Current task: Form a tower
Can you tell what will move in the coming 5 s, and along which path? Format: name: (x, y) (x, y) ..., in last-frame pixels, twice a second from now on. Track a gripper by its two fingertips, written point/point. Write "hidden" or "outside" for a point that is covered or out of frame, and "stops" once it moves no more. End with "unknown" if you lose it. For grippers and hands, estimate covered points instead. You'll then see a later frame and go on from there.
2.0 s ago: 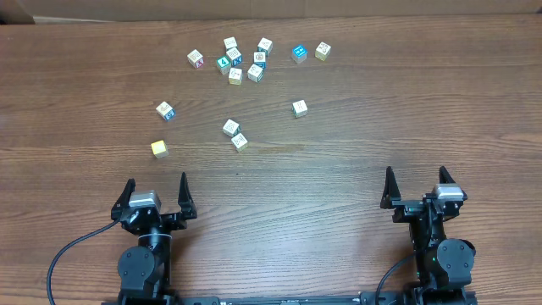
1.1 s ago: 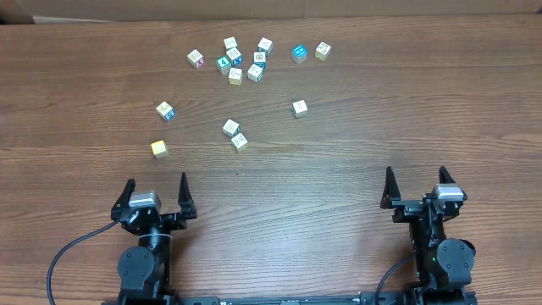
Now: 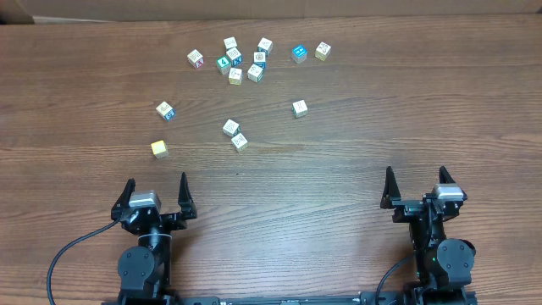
robot's left gripper: (134, 181)/(179, 175) (134, 181)/(179, 175) (134, 181)/(179, 175) (132, 179)/(179, 173) (129, 170)/(182, 173) (101, 112)/(168, 121) (156, 57)/(205, 61) (203, 98)/(208, 98) (219, 123)/(233, 123) (222, 127)/(238, 127) (224, 129)/(240, 129)

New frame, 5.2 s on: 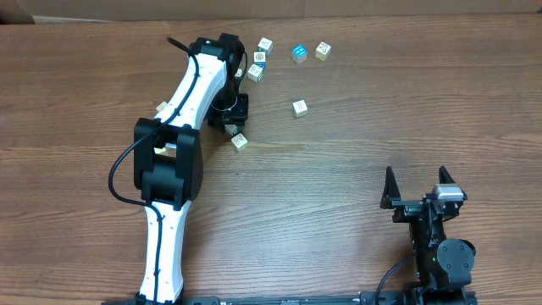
wooden block with green letter: (231, 128) (230, 116) hidden hidden hidden hidden hidden hidden hidden (229, 111) (229, 111)
cream block with yellow side: (240, 142) (240, 142) (240, 142) (242, 144) (242, 144) (243, 144) (245, 145) (244, 146) (255, 138) (287, 150) (307, 172)
robot's left gripper: (226, 128)/(239, 128) (220, 113)/(239, 112) (219, 133)/(243, 131) (234, 143)/(252, 141) (234, 139)/(250, 138) (233, 141)/(249, 141) (238, 142)/(250, 142) (241, 142)/(248, 142) (253, 132)/(260, 132) (287, 146)/(294, 146) (303, 166)/(311, 167)

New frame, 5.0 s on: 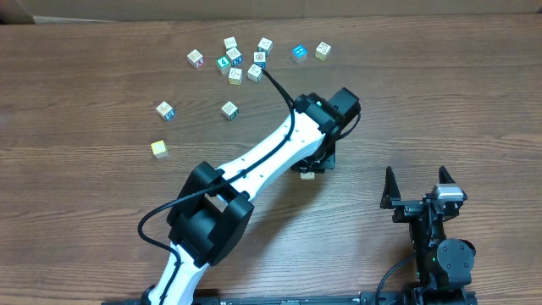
robot's left gripper: (303, 166)/(311, 167) (310, 170)/(317, 170) (308, 173)/(315, 174) (305, 173)/(318, 174) (308, 173)/(316, 173) (308, 173)/(317, 173) (309, 172)/(317, 172) (310, 172)/(316, 172) (310, 172)/(316, 172) (299, 172)/(327, 172) (294, 172)/(332, 172)

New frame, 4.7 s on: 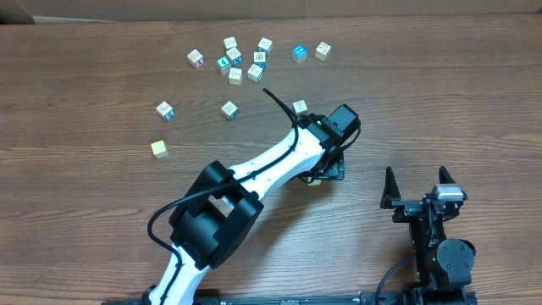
robot's left gripper: (295, 173)/(331, 172) (294, 173)/(332, 172) (293, 173)/(332, 173) (286, 155)/(326, 156) (266, 117)/(307, 114) (232, 103)/(271, 94) (227, 100)/(267, 94) (223, 109)/(262, 107) (218, 103)/(251, 103) (224, 98)/(249, 99) (220, 100)/(239, 99)

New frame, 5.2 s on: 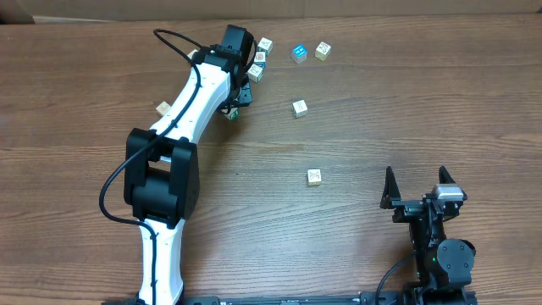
wooden block with green letter: (229, 111) (229, 111) hidden hidden hidden hidden hidden hidden hidden hidden (254, 126)
robot's left gripper: (221, 102)/(237, 100) (220, 108)/(238, 102) (220, 113)/(236, 108) (223, 112)/(234, 110) (221, 107)/(238, 106) (224, 108)/(235, 106) (223, 108)/(237, 106) (225, 106)/(235, 105) (227, 108)/(233, 107) (231, 100)/(238, 98) (250, 122)/(257, 120)

